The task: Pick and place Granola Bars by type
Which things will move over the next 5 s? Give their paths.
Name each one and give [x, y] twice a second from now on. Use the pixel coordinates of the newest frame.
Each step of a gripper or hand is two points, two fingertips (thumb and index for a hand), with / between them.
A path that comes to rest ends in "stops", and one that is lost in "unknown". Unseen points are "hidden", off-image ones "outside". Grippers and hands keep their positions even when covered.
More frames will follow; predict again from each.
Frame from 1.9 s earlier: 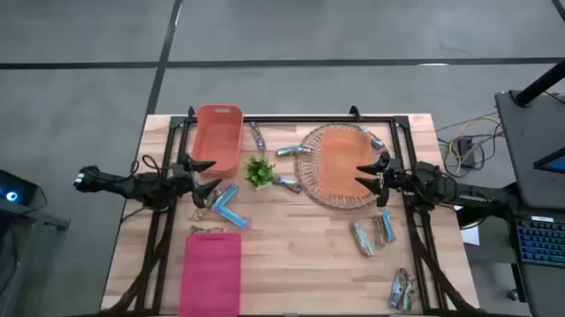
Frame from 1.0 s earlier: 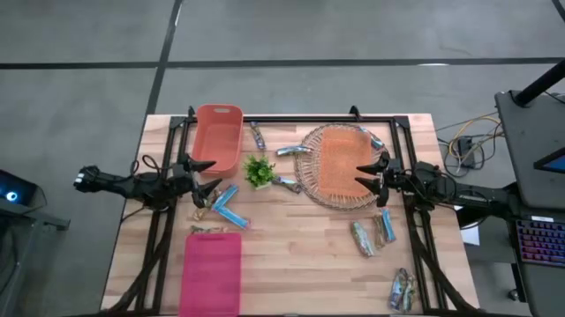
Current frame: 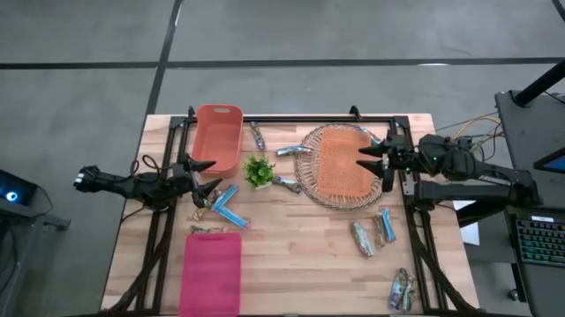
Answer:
robot's right gripper: [356, 161]/[357, 151] [343, 157]/[348, 141] [329, 150]/[336, 134] [329, 174]/[330, 157] [341, 199]/[333, 179] [356, 226]/[339, 210] [376, 245]/[355, 241] [375, 242]/[357, 241] [369, 245]/[352, 245] stops

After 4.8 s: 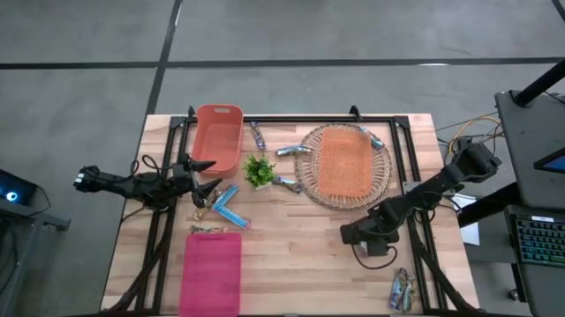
green and silver granola bar: [362, 239] hidden hidden hidden [365, 218] hidden hidden hidden [345, 136] [344, 140] [343, 144]
robot's right gripper: [370, 245]/[353, 245] [365, 245]/[360, 244] [356, 246]/[356, 246] [349, 238]/[349, 237] [346, 217]/[346, 217] [347, 184]/[347, 183] [348, 155]/[348, 154] [348, 131]/[348, 131] [340, 138]/[340, 138] [339, 144]/[339, 144] [340, 147]/[340, 144]

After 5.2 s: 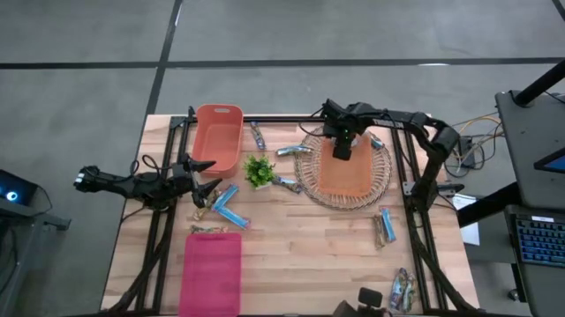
robot's right gripper: [341, 143]/[342, 138] [342, 135]/[344, 129] [333, 150]/[334, 142] [334, 182]/[330, 175] [355, 211]/[345, 203] [387, 227]/[371, 224] [406, 229]/[391, 229] [399, 237]/[386, 240] [396, 228]/[384, 230] [393, 227]/[382, 228] [390, 227]/[386, 227]

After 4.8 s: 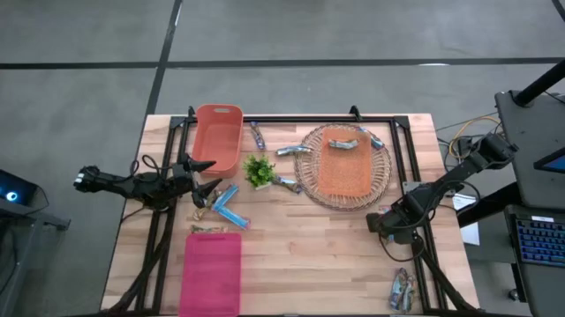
blue granola bar: [388, 225] [388, 225] [388, 225] [384, 221] [382, 218] hidden [349, 152] [347, 149] [345, 145] [347, 151] [344, 153]
robot's right gripper: [392, 227]/[384, 228] [388, 224]/[388, 224] [390, 220]/[389, 220] [384, 224]/[384, 223] [375, 223]/[375, 223] [363, 194]/[363, 194] [349, 160]/[349, 160] [344, 149]/[344, 149] [341, 145]/[341, 145] [344, 152]/[344, 152] [343, 153]/[343, 148]

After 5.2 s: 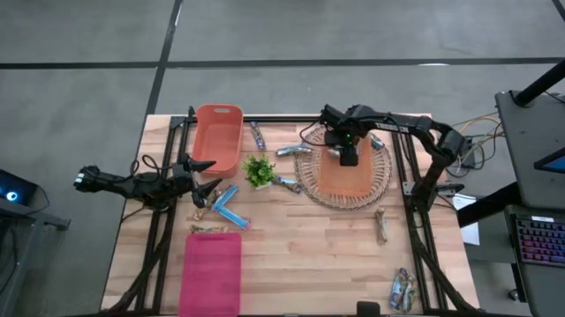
human hand: outside outside outside outside outside outside outside outside [456, 306]/[485, 297] [425, 284]/[451, 276] [417, 278]/[443, 272]
robot's right gripper: [345, 151]/[344, 144] [347, 135]/[355, 124] [343, 140]/[356, 134] [338, 166]/[351, 158] [356, 155]/[367, 143] [367, 138]/[379, 125] [370, 125]/[384, 111] [372, 106]/[384, 92] [369, 117]/[382, 106] [364, 125]/[376, 116] [358, 133]/[369, 125]

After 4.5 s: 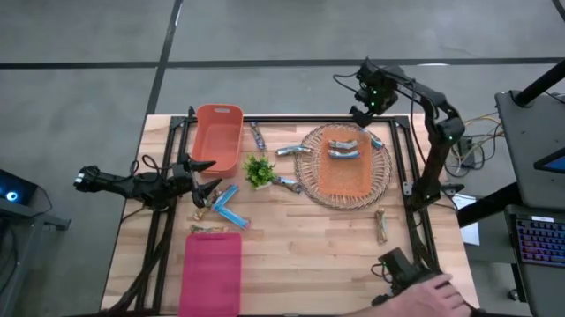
blue and silver granola bar: [372, 137] [372, 138] [372, 138] [372, 138] [372, 138] [375, 133] [374, 134] [371, 135] [366, 141] [357, 150] [350, 159]
human hand: [425, 284]/[451, 276] [417, 278]/[443, 272] [410, 273]/[434, 267] [403, 269]/[427, 263] [404, 269]/[428, 263] [411, 269]/[436, 264] outside outside outside outside outside
robot's right gripper: [364, 125]/[376, 116] [358, 133]/[369, 125] [357, 134]/[368, 126] [359, 134]/[368, 127] [363, 131]/[364, 130] [367, 126]/[367, 126] [372, 119]/[372, 119] [366, 121]/[366, 120] [347, 138]/[347, 138] [337, 150]/[337, 150] [337, 158]/[337, 158]

